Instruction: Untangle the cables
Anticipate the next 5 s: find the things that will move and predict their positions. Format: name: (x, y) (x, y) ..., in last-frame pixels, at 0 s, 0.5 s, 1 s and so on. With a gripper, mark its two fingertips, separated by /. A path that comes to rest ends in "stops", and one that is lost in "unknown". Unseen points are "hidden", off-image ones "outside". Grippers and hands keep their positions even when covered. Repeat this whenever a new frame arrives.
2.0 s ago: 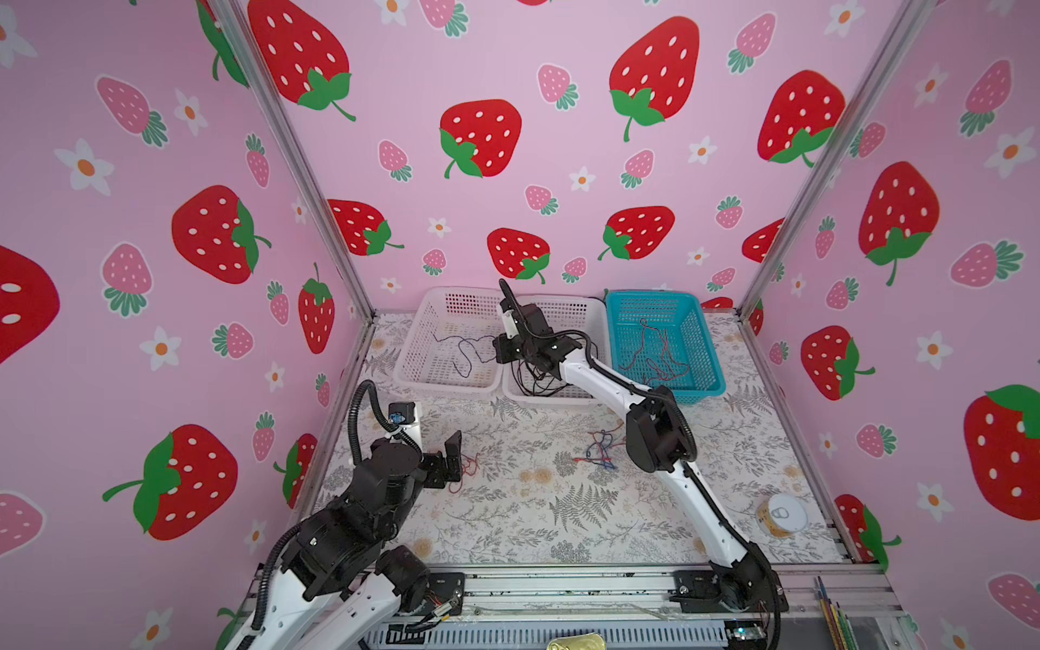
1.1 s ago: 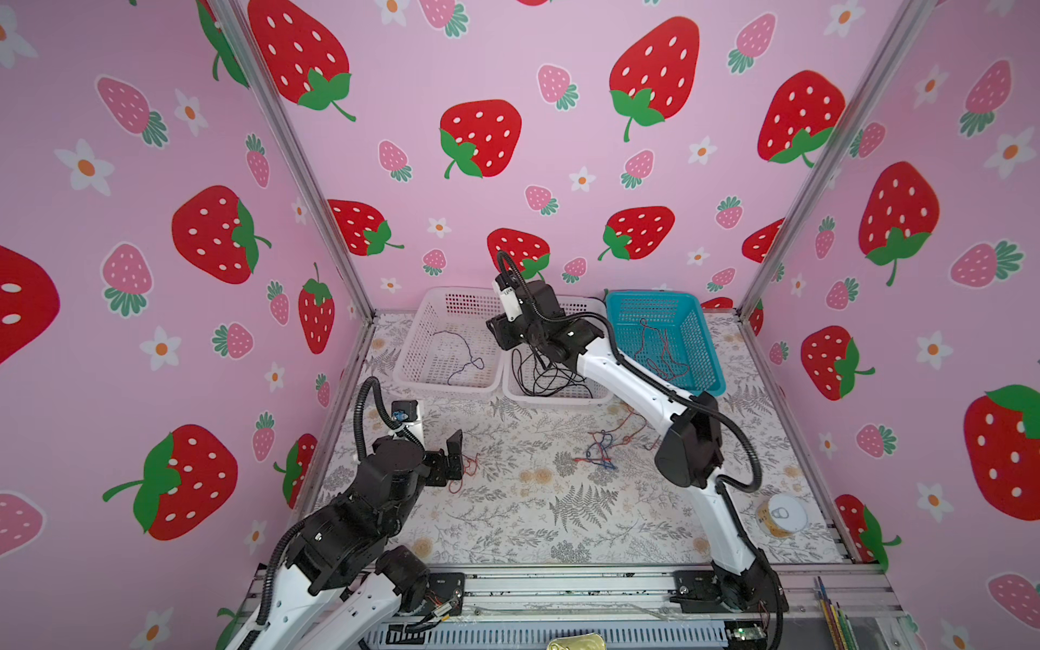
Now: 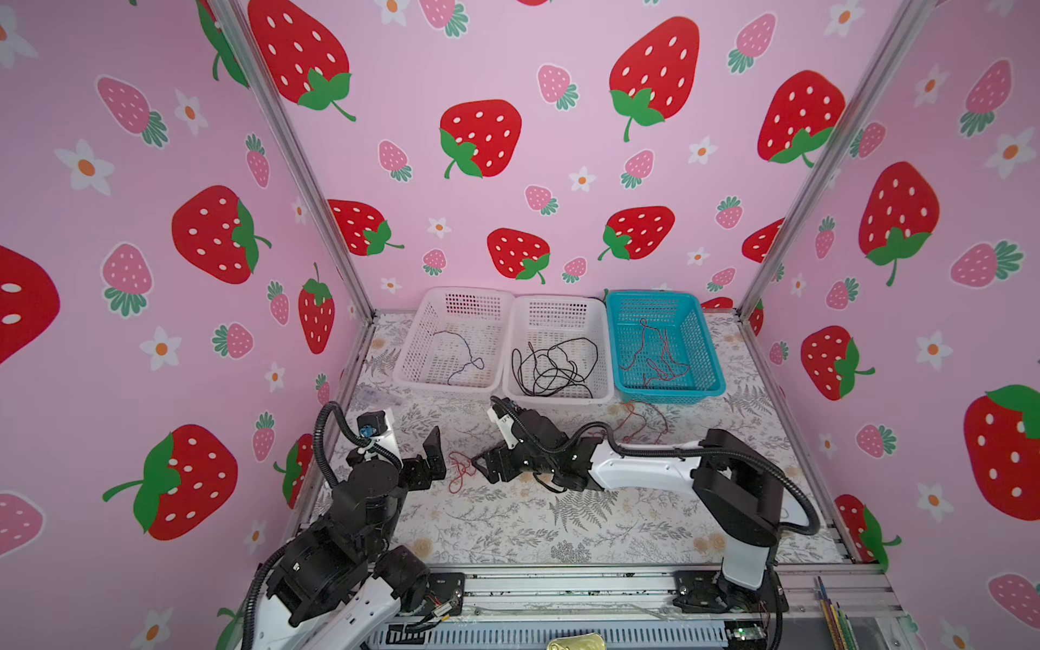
red cable: (465, 468) (461, 470) (461, 470) (490, 466) (584, 391) (643, 369) (657, 372) stops
robot's left gripper: (387, 435)/(438, 429) (386, 435)/(437, 429) (386, 435)/(437, 429) (386, 435)/(437, 429) (390, 433)/(441, 428) (401, 432)/(451, 429) (406, 432)/(455, 430) (410, 432)/(459, 431) (416, 432)/(464, 432) (419, 433)/(467, 433) (430, 435)/(477, 437)
robot's right gripper: (472, 462)/(496, 448) (463, 466)/(481, 457) (464, 457)/(472, 453) (482, 445)/(484, 444) (592, 361)/(593, 361) (658, 351)/(659, 351) (671, 354)/(681, 356) (631, 376)/(653, 376) (587, 444)/(605, 438) (595, 444)/(598, 443) (580, 418)/(585, 416)

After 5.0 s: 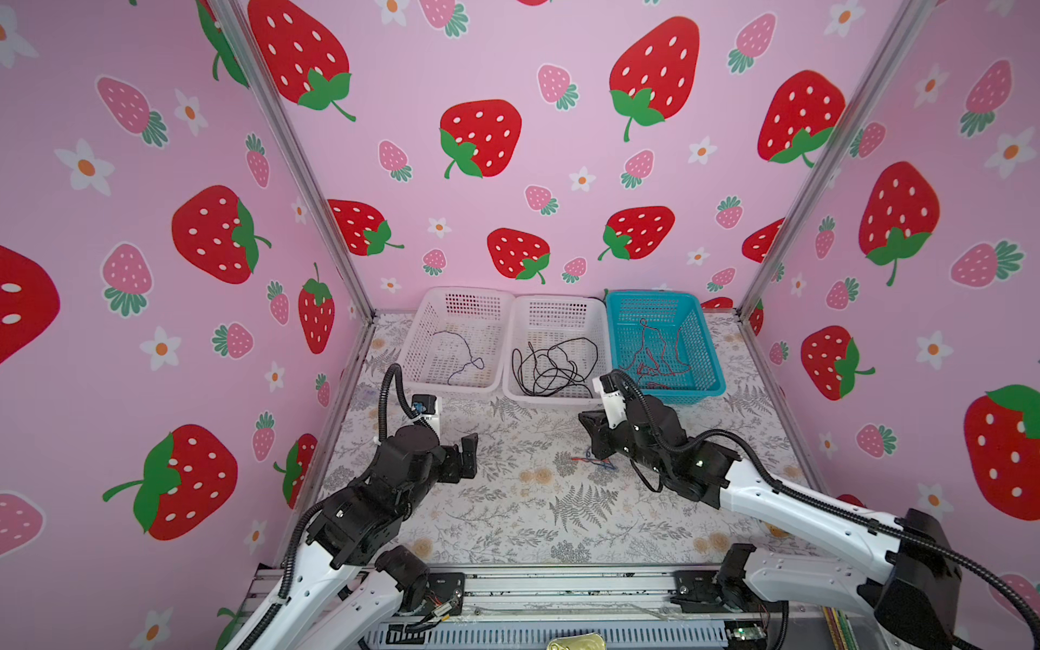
blue cable: (601, 450) (601, 450) (601, 450) (585, 447) (568, 446) (559, 449) (552, 455) (547, 461) (545, 463) (546, 465) (537, 479)
red cable: (619, 435) (619, 435) (619, 435) (598, 427) (573, 420) (561, 417) (552, 420) (546, 425) (540, 426) (543, 426) (577, 416)
red cable: hidden (642, 426) (642, 426) (609, 416) (566, 412) (546, 414) (535, 415) (529, 416) (524, 416) (528, 418) (574, 390)
robot's left gripper: (430, 435)/(476, 437) (435, 437)/(481, 440) (436, 438)/(482, 441) (437, 438)/(482, 441) (470, 444)/(509, 449) (500, 452)/(525, 464) (515, 447)/(535, 469) (526, 453)/(537, 469) (529, 457)/(534, 465) (532, 461)/(532, 462) (524, 475)/(525, 476)
robot's right gripper: (580, 416)/(584, 415) (586, 448)/(600, 443) (597, 449)/(602, 447) (589, 426)/(590, 426) (571, 427)/(572, 426) (568, 421)/(569, 420) (560, 430)/(560, 429) (552, 434)/(552, 434) (549, 435)/(549, 434) (553, 432)/(554, 431) (596, 413)/(597, 413)

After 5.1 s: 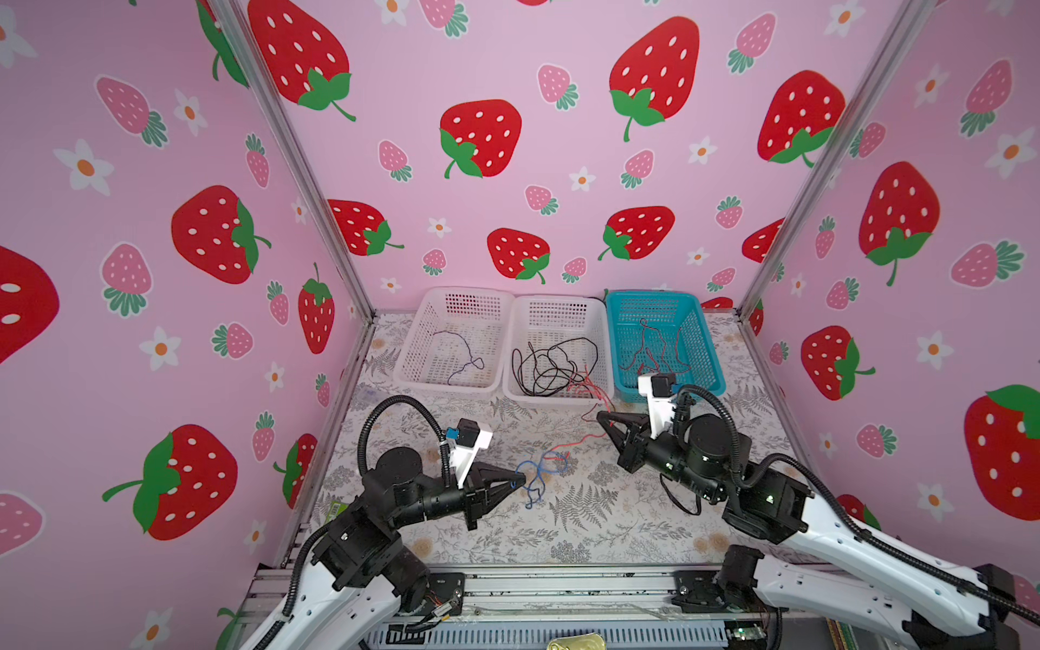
blue cable: (536, 481) (518, 456) (487, 388) (473, 364) (467, 356) (470, 362) (468, 361) (470, 357) (467, 365) stops
red cable: (582, 414) (623, 393) (626, 391) (615, 402) (608, 407) (606, 408) (603, 408) (596, 413) (577, 422) (559, 431) (556, 432)
red cable: (580, 387) (639, 375) (641, 373) (625, 378) (616, 381) (614, 382) (611, 380) (603, 382) (582, 389) (562, 395) (558, 394)
robot's left gripper: (524, 478)/(524, 479) (506, 473)/(507, 474) (471, 396)/(473, 396) (451, 359)/(452, 359) (456, 358)/(458, 357) (452, 357)/(464, 352) (448, 347)/(464, 341) (437, 353)/(472, 336) (451, 367)/(471, 354) (442, 382)/(469, 368) (436, 365)/(467, 350)
robot's right gripper: (601, 412)/(602, 412) (650, 395)/(651, 395) (642, 395)/(643, 394) (633, 402)/(633, 401) (628, 405)/(629, 405) (626, 406)/(627, 405) (621, 406)/(622, 405) (616, 409)/(617, 408) (592, 415)/(593, 414) (578, 423)/(578, 422) (574, 426)/(575, 425)

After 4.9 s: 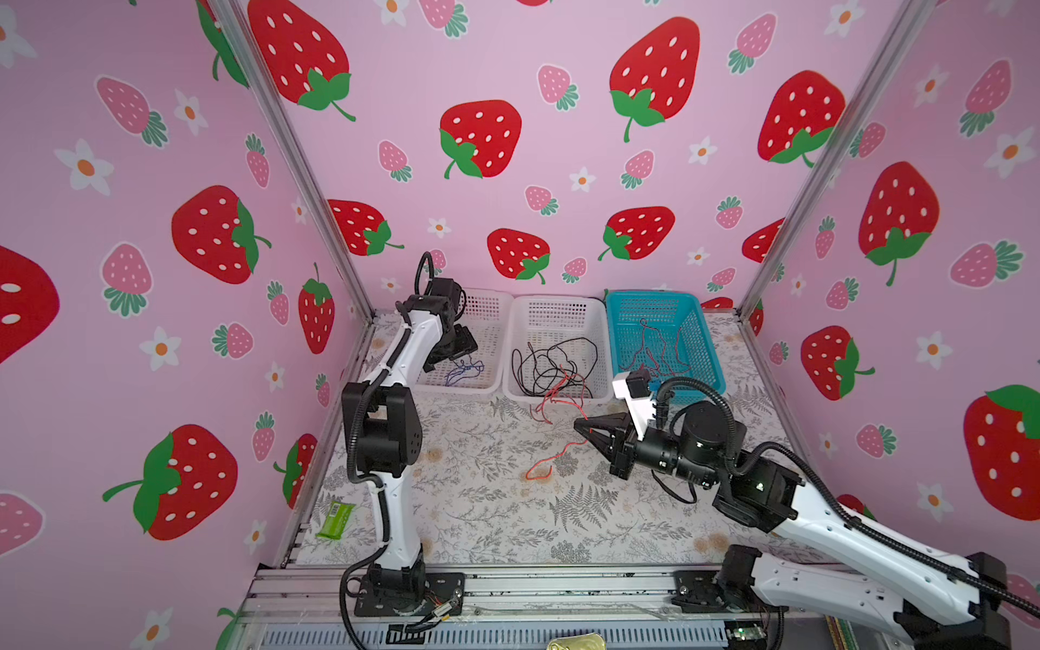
red cable: (556, 432) (559, 431) (577, 414) (575, 443) (574, 462) (575, 475) (579, 489) (587, 509) (588, 512) (588, 496) (580, 492)
red cable: (557, 395) (565, 392) (574, 372) (566, 398) (559, 410) (556, 418) (547, 428) (551, 445) (554, 444) (556, 447) (549, 432)
robot's left gripper: (437, 366)/(468, 352) (433, 358)/(460, 333) (490, 405)/(514, 394) (518, 402)/(541, 419) (531, 401)/(552, 426) (527, 396)/(549, 422) (519, 390)/(545, 417) (521, 394)/(544, 424) (536, 414)/(542, 427) (541, 429)/(542, 430) (537, 413)/(538, 414)
robot's right gripper: (575, 425)/(575, 425) (576, 426)/(576, 425) (598, 408)/(598, 407) (601, 427)/(601, 426) (594, 444)/(594, 443) (591, 455)/(591, 454) (596, 464)/(595, 463) (600, 484)/(599, 482) (603, 487)/(602, 486) (604, 473)/(603, 471) (591, 482)/(591, 481)

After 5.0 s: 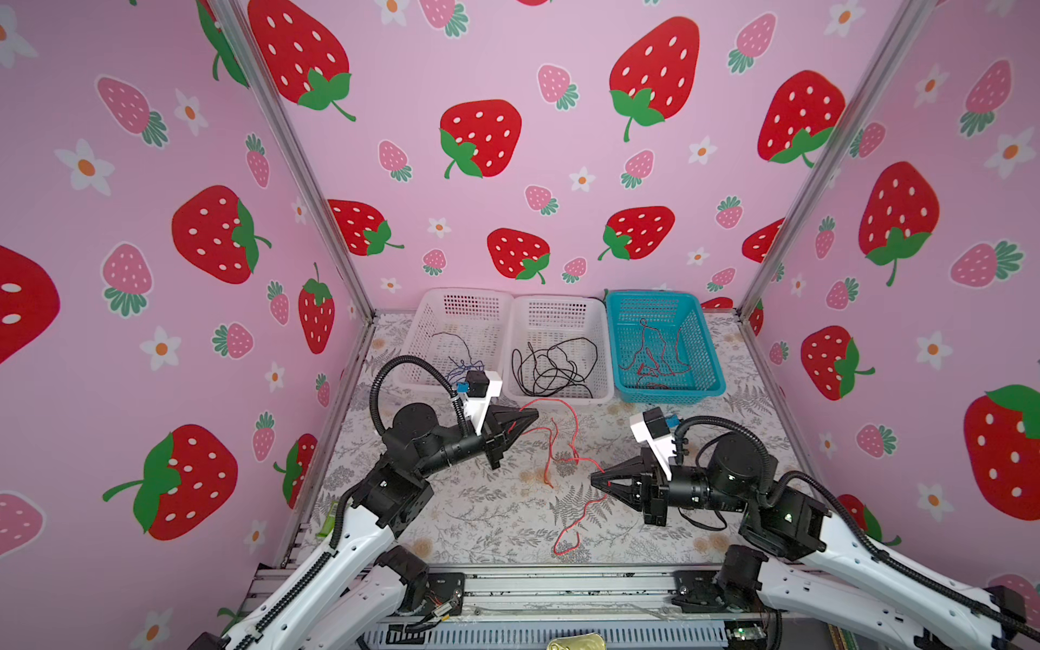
red cable: (580, 492) (596, 479) (635, 398) (650, 356) (656, 343) (655, 350) (653, 356) stops
red cable: (549, 432) (514, 406) (502, 405) (509, 406) (513, 407) (516, 407) stops
robot's left gripper: (537, 413)/(537, 414) (496, 393)/(498, 393) (485, 391)/(486, 391) (492, 392)/(493, 392) (494, 392)/(495, 393) stops
robot's right gripper: (591, 482)/(591, 481) (612, 476)/(612, 475) (655, 404)/(656, 403) (659, 348)/(660, 348) (690, 319)/(691, 320) (703, 337)/(704, 338) (672, 350)/(673, 350) (657, 356)/(658, 356) (647, 362)/(656, 365) (653, 338)/(677, 345) (661, 343)/(700, 352)

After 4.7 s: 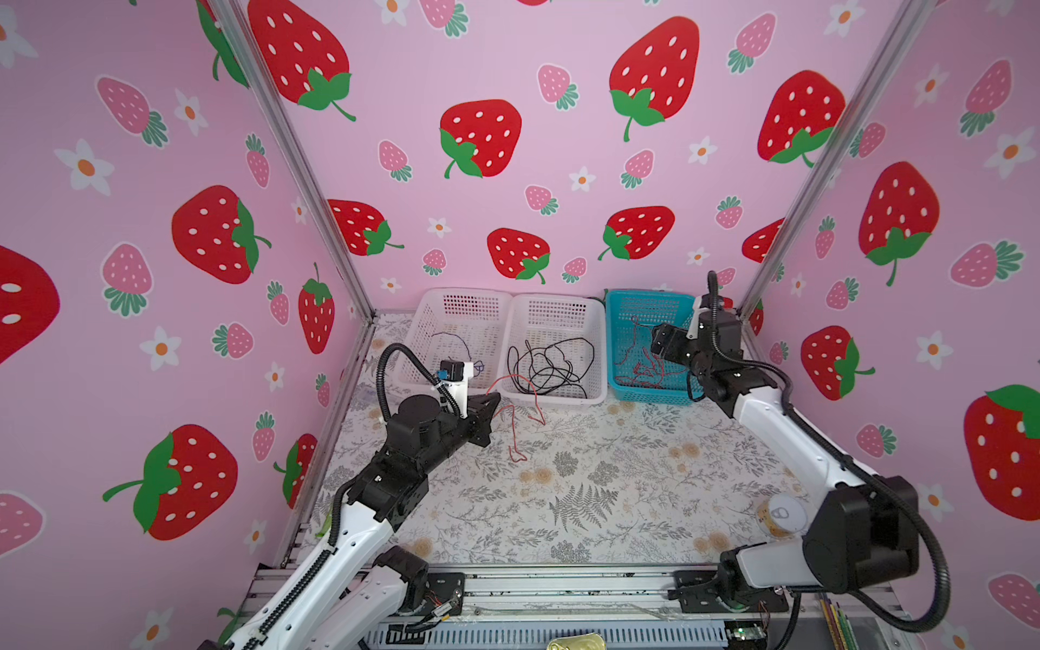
red cable: (518, 409) (524, 401) (542, 389) (582, 369) (625, 346) (655, 332) (661, 342) (660, 352) (659, 361) stops
robot's left gripper: (498, 395)/(499, 396) (503, 394)/(504, 394) (525, 372)/(526, 372) (569, 346)/(570, 347) (617, 327)/(618, 328) (650, 311)/(651, 312) (660, 329)/(661, 329) (661, 334)/(664, 335) (653, 324)/(672, 332) (604, 249)/(649, 267) (503, 337)/(550, 351)
robot's right gripper: (655, 329)/(689, 339) (663, 366)/(703, 372) (670, 402)/(711, 405) (682, 409)/(726, 411) (691, 414)/(736, 416) (702, 415)/(748, 419) (706, 416)/(752, 420) (708, 414)/(754, 419) (709, 414)/(755, 418) (706, 413)/(752, 417) (695, 398)/(739, 402)

